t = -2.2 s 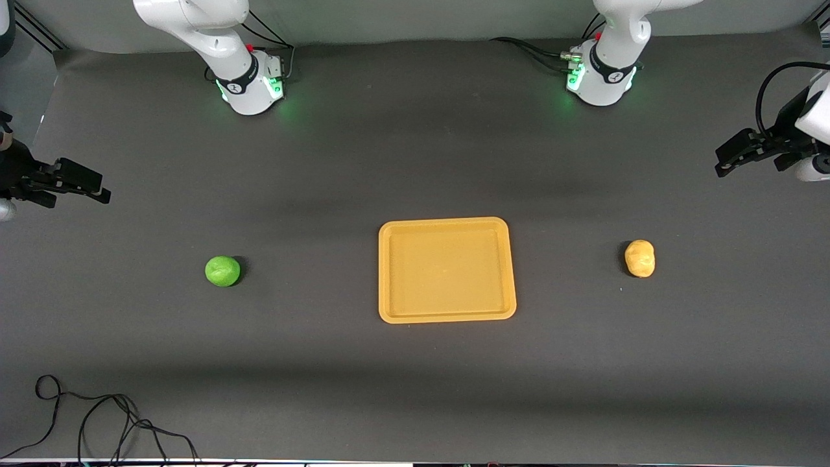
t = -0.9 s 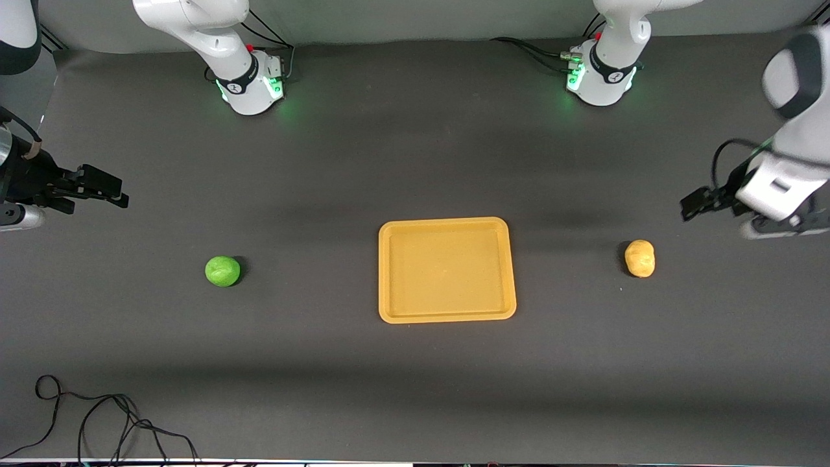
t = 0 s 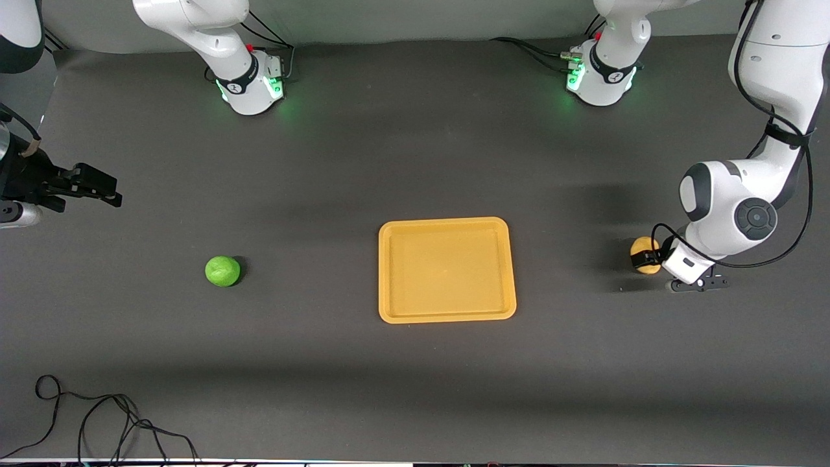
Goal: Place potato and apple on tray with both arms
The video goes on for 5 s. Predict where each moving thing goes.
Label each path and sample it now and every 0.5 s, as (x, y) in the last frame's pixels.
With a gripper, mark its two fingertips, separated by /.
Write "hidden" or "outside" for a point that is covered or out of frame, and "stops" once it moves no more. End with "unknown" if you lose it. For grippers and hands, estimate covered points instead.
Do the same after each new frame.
yellow potato: (646, 254) (644, 254) (606, 249) (565, 241) hidden hidden (476, 259) stops
robot's left gripper: (637, 264)/(670, 261) (638, 262)/(660, 259) (608, 265)/(631, 260) (516, 249)/(539, 240) (468, 259)/(488, 250) (469, 268)/(497, 257) (501, 285)/(536, 270) (613, 270)/(659, 258) (693, 229)/(747, 223) (707, 186)/(762, 180) (711, 171)/(766, 165)
robot's right gripper: (66, 207)/(118, 202) (66, 207)/(118, 202) (67, 207)/(118, 202) (69, 205)/(120, 200) (70, 205)/(120, 201) (72, 211)/(122, 207) (95, 230)/(142, 225) (149, 252)/(189, 248) (185, 254)/(220, 251) (202, 266)/(235, 263) (200, 267)/(233, 265)

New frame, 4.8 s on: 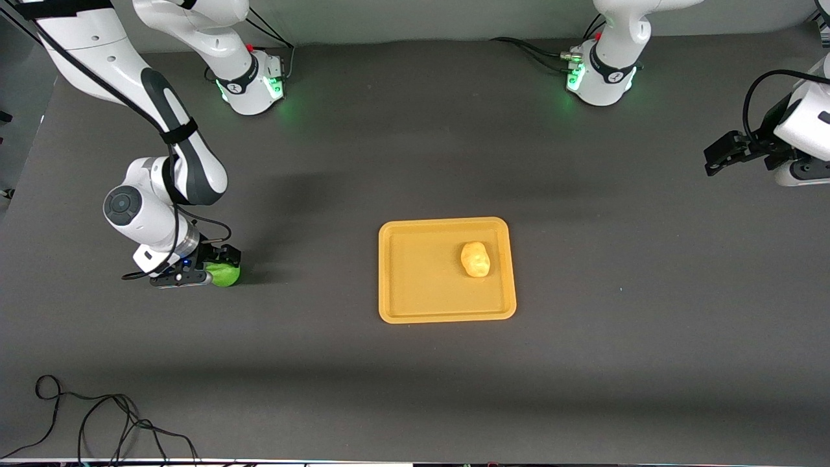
green apple: (222, 271) (222, 271) (219, 271) (209, 267) (270, 271) (348, 289) (415, 281) (418, 273) (420, 269) stops
robot's right gripper: (202, 267)/(235, 264) (202, 270)/(234, 267) (206, 273)/(233, 271) (194, 268)/(223, 266) (256, 267)/(288, 268) (337, 288)/(369, 291) (406, 278)/(437, 280) (402, 269)/(431, 272) (400, 264)/(428, 268) (402, 263)/(430, 266) (408, 263)/(436, 265)

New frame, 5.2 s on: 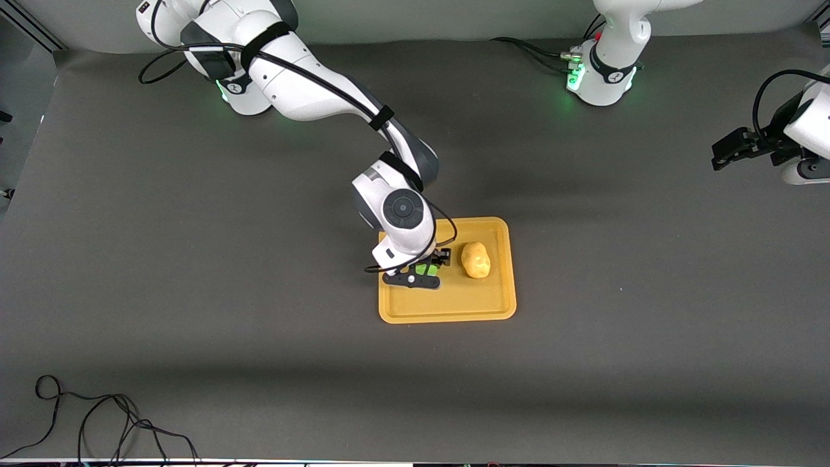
robot's right gripper: (409, 262)/(437, 265) (409, 263)/(436, 265) (409, 262)/(436, 266) (406, 261)/(439, 266) (405, 266)/(440, 270) (375, 266)/(414, 274) (272, 255)/(313, 262) (151, 239)/(193, 245) (36, 187)/(80, 190) (39, 181)/(89, 184) (55, 182)/(103, 184)

